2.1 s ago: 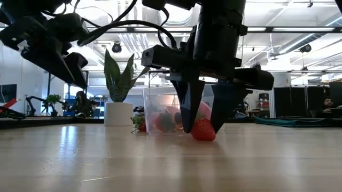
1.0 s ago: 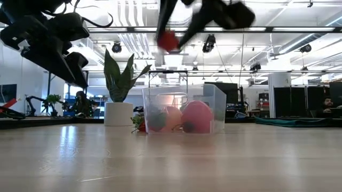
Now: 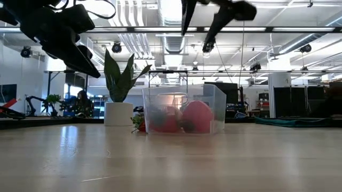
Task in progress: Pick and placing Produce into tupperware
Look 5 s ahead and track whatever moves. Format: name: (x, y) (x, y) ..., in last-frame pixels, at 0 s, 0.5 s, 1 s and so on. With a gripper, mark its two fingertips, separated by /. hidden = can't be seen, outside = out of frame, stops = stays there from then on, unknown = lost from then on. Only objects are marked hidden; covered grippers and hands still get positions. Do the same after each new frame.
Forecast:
robot's left gripper: (99, 75)/(92, 69) (107, 72)/(105, 64) (109, 76)/(109, 66) (110, 77)/(111, 67) (110, 77)/(109, 68) (111, 78)/(111, 68) (113, 95)/(113, 87) (127, 86)/(127, 78) (130, 80)/(130, 71) (131, 80)/(132, 70) (131, 81)/(133, 72)
robot's right gripper: (185, 37)/(206, 45) (234, 20)/(255, 24) (277, 34)/(304, 35) (339, 40)/outside outside (322, 90)/outside (339, 91)/outside (272, 9)/(289, 25) outside/(237, 2) outside/(226, 16) (252, 18)/(249, 38)

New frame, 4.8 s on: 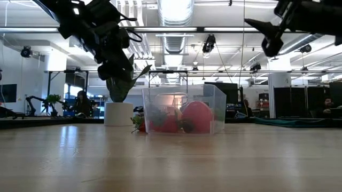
large red strawberry: (168, 123) (168, 123) (168, 123) (168, 123) (168, 123) (169, 123) (171, 123) (174, 123) (175, 123) (179, 123) (186, 124)
clear plastic container: (184, 109) (184, 109) (184, 109) (184, 109) (184, 109) (185, 109) (186, 109) (188, 109) (188, 109) (191, 109) (197, 109)
robot's left gripper: (131, 80)/(132, 71) (130, 85)/(133, 77) (129, 109)/(126, 106) (139, 108)/(135, 106) (139, 107)/(135, 105) (149, 98)/(143, 98) (157, 111)/(153, 113) (171, 98)/(167, 98) (166, 96)/(163, 98) (158, 110)/(154, 113) (166, 107)/(161, 109)
robot's right gripper: outside/(243, 20) (259, 18)/(255, 36) (264, 34)/(261, 51) (262, 41)/(260, 57) (269, 26)/(265, 41) (268, 29)/(264, 44) stops

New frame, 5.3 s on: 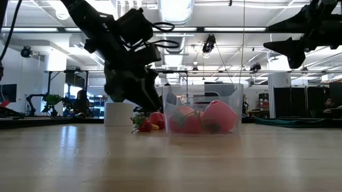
clear plastic container: (203, 109) (203, 109) (203, 109) (204, 109) (207, 109) (209, 109) stops
robot's left gripper: (160, 106)/(156, 110) (173, 101)/(172, 104) (174, 108)/(174, 111) (177, 114)/(179, 119) (192, 108)/(193, 110) (201, 111)/(203, 114) (200, 103)/(204, 103) (168, 116)/(176, 117) (162, 119)/(170, 119) (163, 126)/(170, 127) (161, 126)/(164, 126)

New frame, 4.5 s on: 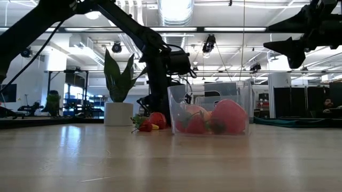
robot's left gripper: (163, 126)/(170, 127) (161, 126)/(164, 126) (168, 106)/(171, 105) (202, 71)/(203, 66) (216, 74)/(222, 66) (203, 54)/(211, 37) (190, 45)/(202, 30) (176, 53)/(187, 42) (166, 41)/(175, 31) (148, 49)/(156, 40) (128, 49)/(134, 41)
robot's right gripper: (268, 30)/(264, 45) (268, 30)/(264, 45) (268, 30)/(264, 45) (268, 30)/(264, 45) (268, 30)/(264, 45) (268, 30)/(264, 45) (267, 15)/(265, 30) outside/(273, 15) (254, 43)/(260, 58) (237, 85)/(252, 90) (221, 107)/(236, 110)

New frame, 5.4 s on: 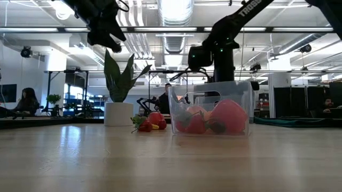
robot's left gripper: (121, 49)/(126, 40) (120, 49)/(125, 41) (120, 50)/(125, 41) (120, 50)/(125, 41) (124, 48)/(129, 39) (128, 63)/(133, 56) (145, 83)/(141, 83) (151, 87)/(148, 89) (149, 41)/(145, 45) (166, 69)/(154, 77) (162, 99)/(150, 104)
robot's right gripper: (218, 115)/(233, 115) (219, 122)/(234, 121) (222, 122)/(232, 120) (222, 119)/(231, 118) (213, 61)/(222, 66) (225, 80)/(237, 83) (227, 40)/(239, 46) (235, 31)/(246, 37) (245, 36)/(253, 39) (261, 16)/(267, 23) outside/(279, 13)

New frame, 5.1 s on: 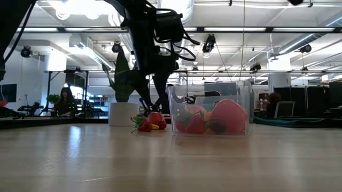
red apple: (156, 119) (156, 119) (156, 119) (156, 119) (156, 119) (157, 119) (158, 119) (157, 119) (175, 113) (193, 106) (211, 100)
robot's left gripper: (162, 100)/(150, 105) (162, 99)/(152, 104) (163, 102)/(151, 106) (163, 106)/(151, 110) (164, 112)/(152, 116) (164, 115)/(152, 119) (165, 119)/(153, 124) (161, 120)/(153, 123) (175, 95)/(168, 98) (208, 66)/(201, 66) (210, 70)/(208, 70)
robot's right gripper: outside outside (283, 16)/(275, 32) (271, 36)/(266, 51) (269, 45)/(265, 60) stops

